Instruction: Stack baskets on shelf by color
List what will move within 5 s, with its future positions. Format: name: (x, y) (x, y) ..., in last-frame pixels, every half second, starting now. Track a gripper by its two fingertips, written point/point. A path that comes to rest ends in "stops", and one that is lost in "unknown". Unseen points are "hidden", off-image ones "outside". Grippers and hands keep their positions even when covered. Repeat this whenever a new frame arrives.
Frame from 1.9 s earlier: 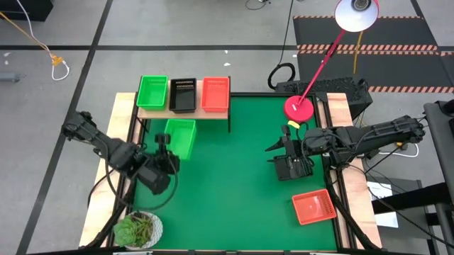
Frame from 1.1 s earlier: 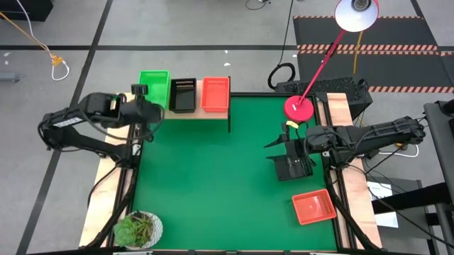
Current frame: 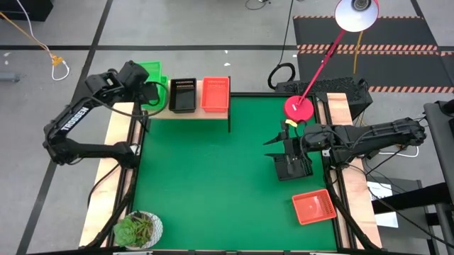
black plastic basket: (293, 165) (293, 165) (293, 165) (293, 165) (293, 165) (293, 165) (293, 165) (292, 164) (286, 162) (268, 156) (241, 147)
robot's left gripper: (151, 94)/(151, 95) (152, 99)/(152, 99) (151, 97)/(151, 101) (151, 94)/(153, 104) (170, 111)/(172, 116) (189, 132)/(190, 136) (192, 136)/(193, 141) (192, 139)/(193, 144) stops
robot's right gripper: (264, 154)/(263, 144) (264, 154)/(263, 144) (264, 154)/(263, 145) (264, 154)/(263, 144) (262, 152)/(263, 144) (269, 169)/(271, 162) (275, 169)/(279, 163) (272, 172)/(278, 167) (275, 171)/(275, 170) (262, 170)/(262, 169) (245, 166)/(245, 165)

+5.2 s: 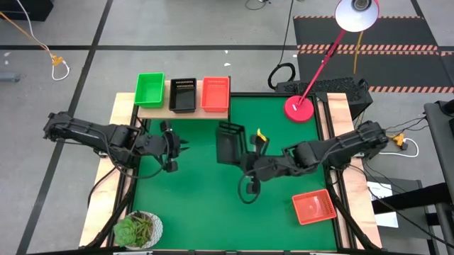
black plastic basket: (231, 144) (203, 117) (194, 92) (188, 79) (185, 87) (184, 91) stops
robot's left gripper: (189, 143)/(190, 147) (178, 145)/(179, 150) (175, 143)/(176, 148) (169, 137)/(171, 141) (169, 134)/(170, 139) (169, 134)/(170, 139) (169, 133)/(170, 138) (179, 125)/(181, 129) (183, 120)/(185, 124) (181, 114)/(184, 117) (179, 111)/(182, 114)
robot's right gripper: (234, 161)/(234, 161) (207, 136)/(207, 136) (194, 108)/(194, 107) (191, 94)/(191, 94) (186, 102)/(186, 102) (186, 103)/(187, 102) (186, 106)/(186, 102) (211, 141)/(211, 136) (226, 161)/(226, 157) (246, 149)/(246, 146) (248, 149)/(249, 146)

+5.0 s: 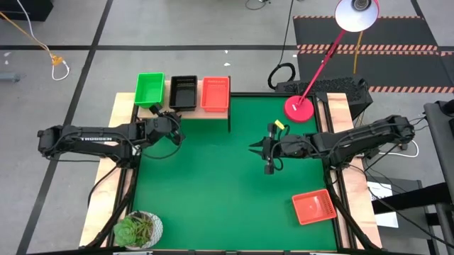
red plastic basket: (314, 207) (314, 207) (314, 207) (314, 207) (312, 207) (306, 206) (285, 200) (272, 198) (271, 200) (266, 198) (262, 193)
robot's left gripper: (179, 111)/(182, 114) (183, 115)/(185, 119) (189, 126)/(190, 131) (199, 143)/(200, 149) (209, 149)/(209, 154) (215, 156)/(215, 162) (232, 176)/(230, 181) (252, 193)/(246, 201) (255, 199)/(250, 205) (252, 200)/(250, 201) (249, 198)/(249, 199)
robot's right gripper: (248, 149)/(249, 146) (251, 158)/(252, 155) (270, 190)/(270, 187) (298, 203)/(298, 196) (304, 196)/(303, 191) (297, 194)/(296, 193) (270, 188)/(270, 187) (263, 187)/(263, 187) (260, 188)/(259, 188) (256, 188)/(256, 188) (256, 183)/(254, 177)

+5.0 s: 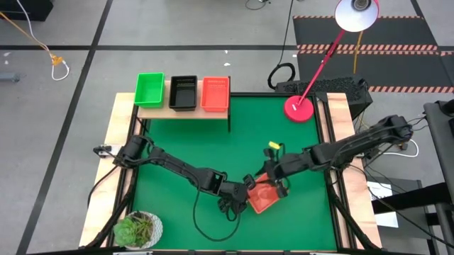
red plastic basket: (262, 193) (252, 159) (234, 120) (220, 88) (215, 84) (214, 87) (214, 90) stops
robot's left gripper: (249, 198)/(249, 199) (238, 173)/(238, 173) (221, 128)/(221, 129) (214, 104)/(214, 105) (210, 97)/(210, 99) (208, 100)/(208, 101) (209, 101)/(209, 102) (208, 95)/(209, 103) (205, 113)/(206, 118) (209, 141)/(209, 142) (208, 148)/(208, 148)
robot's right gripper: (256, 183)/(254, 177) (273, 165)/(272, 157) (276, 164)/(276, 163) (276, 157)/(276, 157) (276, 157)/(276, 157) (276, 157)/(276, 157) (276, 157)/(276, 157) (276, 157)/(276, 157) (274, 155)/(274, 155) (269, 154)/(269, 154) (267, 154)/(267, 154)

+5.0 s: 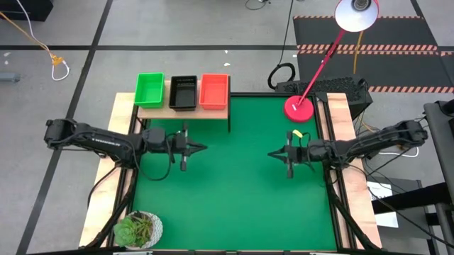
robot's left gripper: (208, 148)/(208, 148) (200, 151)/(200, 151) (197, 151)/(197, 151) (195, 150)/(195, 150) (192, 153)/(192, 153) (191, 152)/(191, 152) (187, 152)/(187, 152) (183, 151)/(182, 151) (177, 149)/(177, 149) stops
robot's right gripper: (267, 154)/(267, 154) (269, 151)/(269, 151) (275, 148)/(275, 148) (281, 148)/(281, 148) (286, 146)/(286, 146) (284, 150)/(284, 150) stops

